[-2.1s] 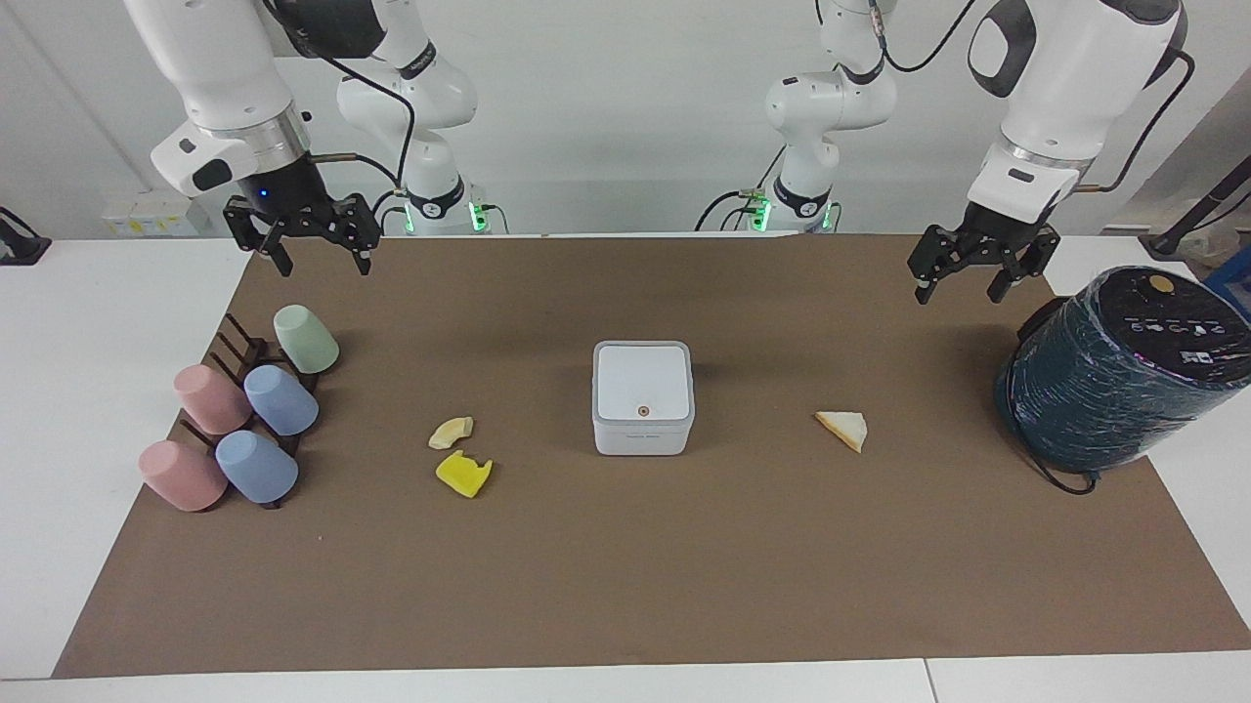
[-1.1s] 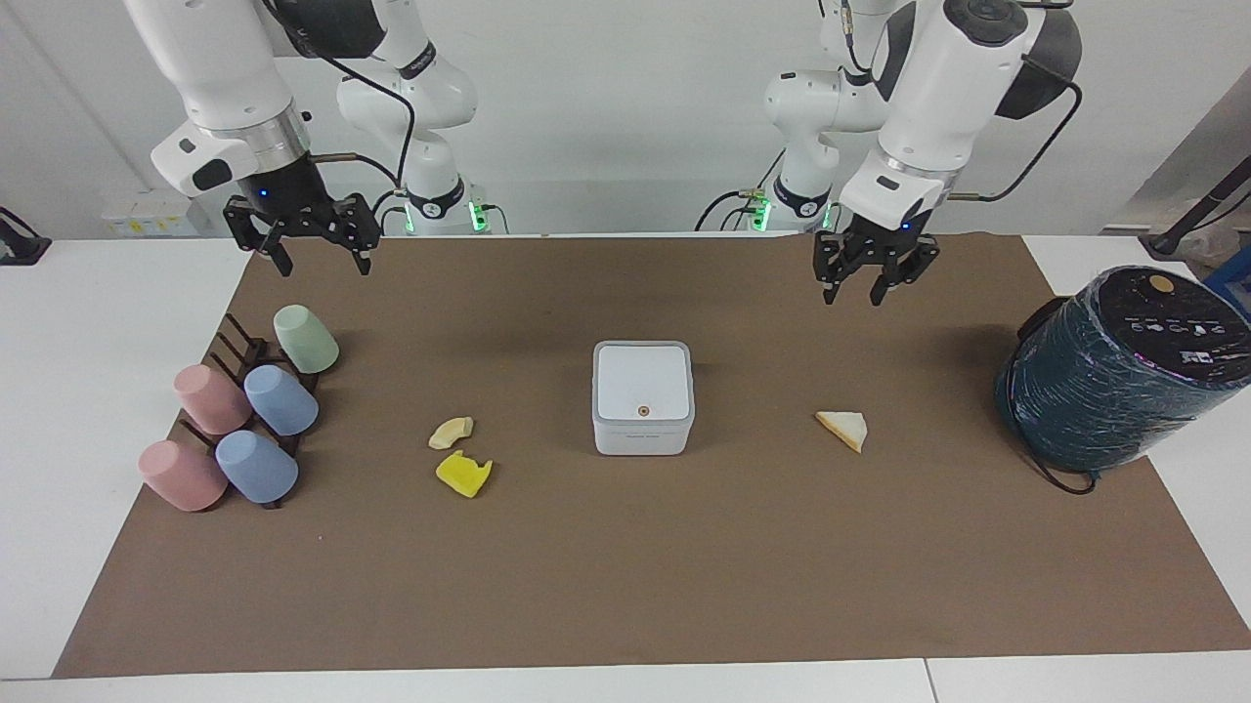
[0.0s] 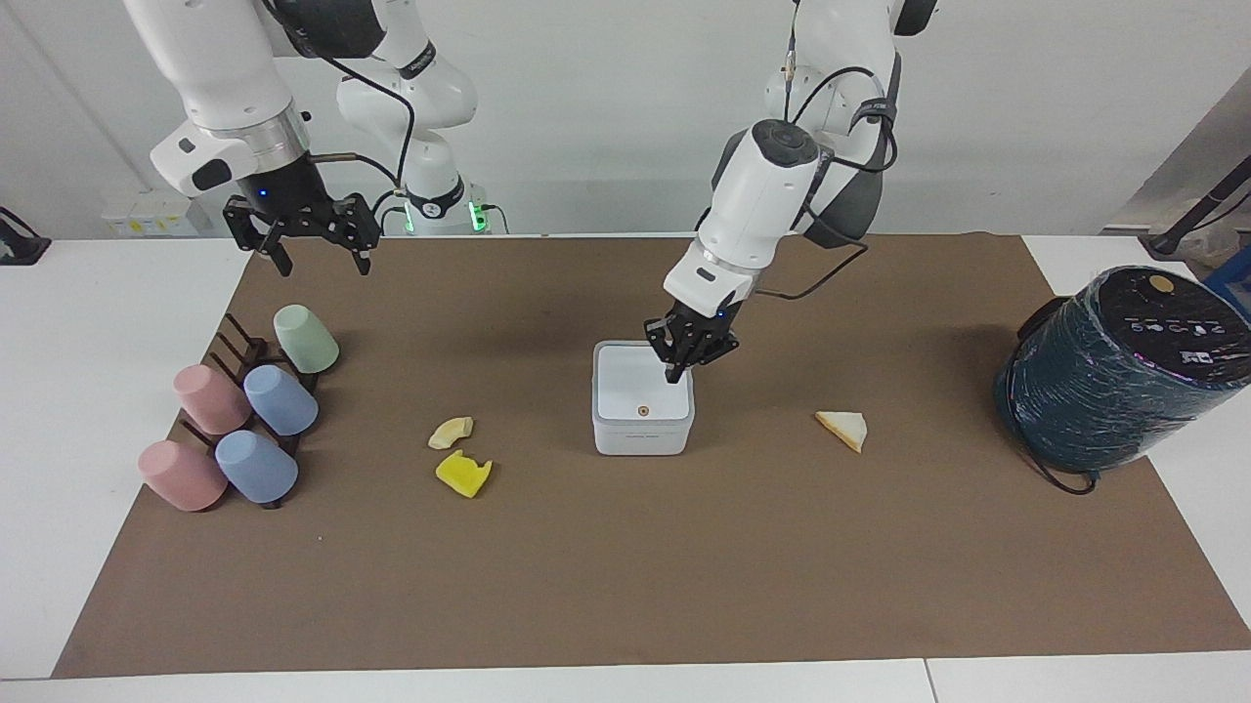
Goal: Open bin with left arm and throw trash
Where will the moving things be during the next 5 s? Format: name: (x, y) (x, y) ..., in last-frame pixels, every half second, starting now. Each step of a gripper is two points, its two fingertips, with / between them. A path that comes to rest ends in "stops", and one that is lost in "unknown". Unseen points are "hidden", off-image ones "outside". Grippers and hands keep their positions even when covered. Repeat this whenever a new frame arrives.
pale curved food scrap: (451, 432) (451, 432) (451, 432) (451, 432) (451, 432) (451, 432) (451, 432) (451, 432) (451, 431) (467, 424) (503, 399)
robot's left gripper: (670, 382)/(670, 382) (642, 407)/(643, 407) (642, 408)/(642, 408) (662, 400)/(663, 400) (784, 412)/(785, 412) (841, 447)/(869, 448) (837, 440)/(888, 453) (853, 437)/(901, 463) (840, 424)/(884, 453) (824, 414)/(860, 432) (820, 420)/(825, 422)
robot's right gripper: (291, 271)/(363, 270) (288, 271)/(361, 270) (276, 271)/(348, 271) (280, 271)/(352, 271) (276, 267)/(348, 268) (294, 322)/(361, 323) (356, 392)/(417, 391) (395, 435)/(452, 428) (423, 445)/(467, 437) (455, 444)/(456, 444) (487, 418)/(488, 418)

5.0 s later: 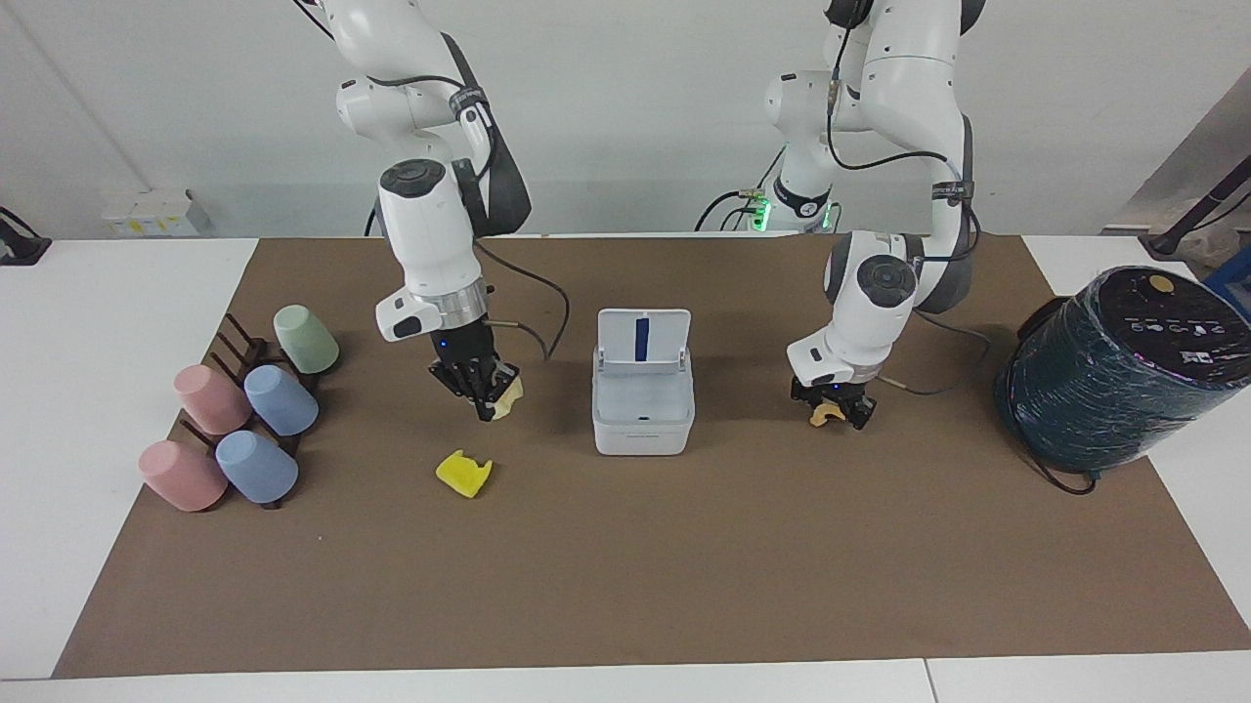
pale curved food scrap: (504, 398) (570, 386) (606, 393) (612, 407) stops
triangular bread piece: (829, 410) (848, 408) (808, 395) (742, 379) (682, 371) (649, 383) (623, 398) stops
bright yellow scrap: (463, 475) (463, 475) (463, 475) (463, 475) (463, 475) (463, 474) (468, 471) (515, 452) (594, 403) (631, 396) (629, 399)
robot's left gripper: (821, 421)/(825, 423) (842, 420)/(843, 421) (798, 406)/(798, 406) (722, 389)/(722, 389) (671, 385)/(671, 385) (638, 385)/(661, 388) (631, 375)/(689, 381) (782, 367)/(843, 369) (901, 327)/(964, 328) (883, 295)/(951, 300) (881, 306)/(950, 311)
robot's right gripper: (487, 417)/(488, 417) (545, 404)/(546, 405) (589, 408)/(601, 413) (571, 405)/(603, 420) (478, 434)/(523, 446) (425, 456)/(467, 464) (453, 457)/(460, 458) (518, 434)/(518, 435) (611, 381)/(611, 381) (641, 374)/(642, 374) (624, 363)/(649, 385)

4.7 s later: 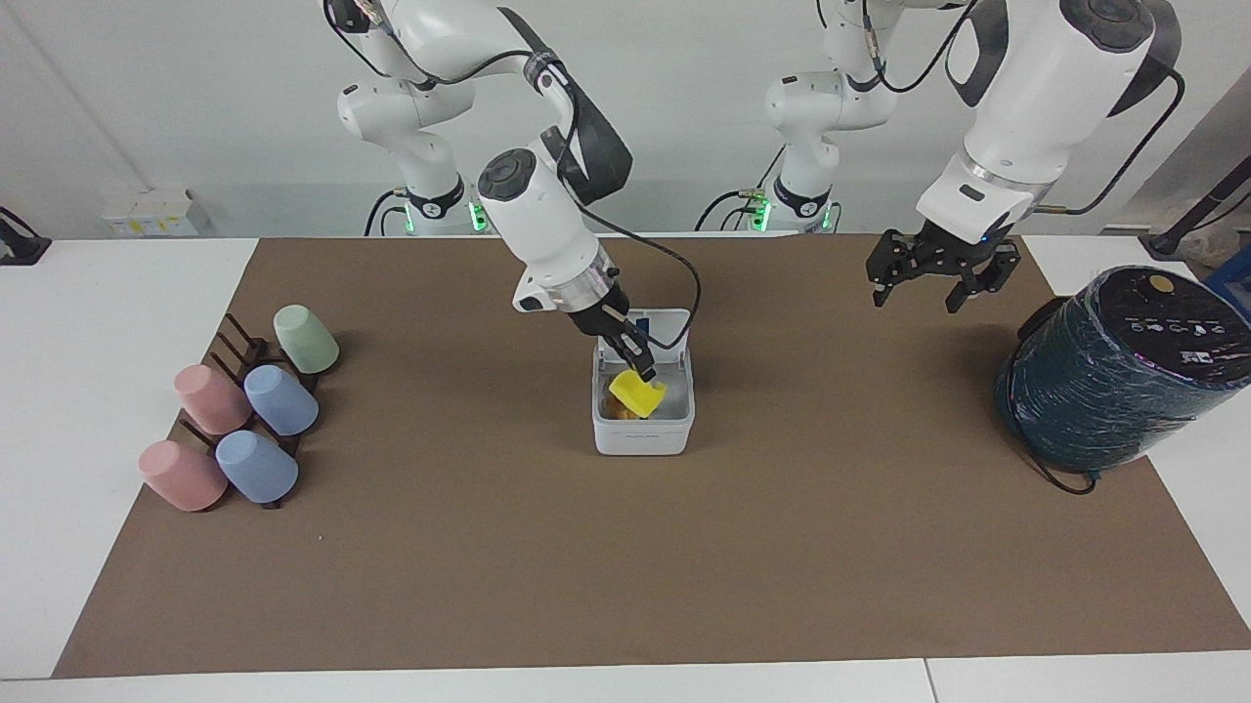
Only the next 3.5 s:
robot's right gripper: (638, 368)/(648, 378) (593, 369)/(630, 395) (523, 368)/(572, 387) (426, 354)/(483, 362) (375, 325)/(437, 335) (329, 333)/(397, 334) (323, 313)/(393, 313) (328, 306)/(398, 305)

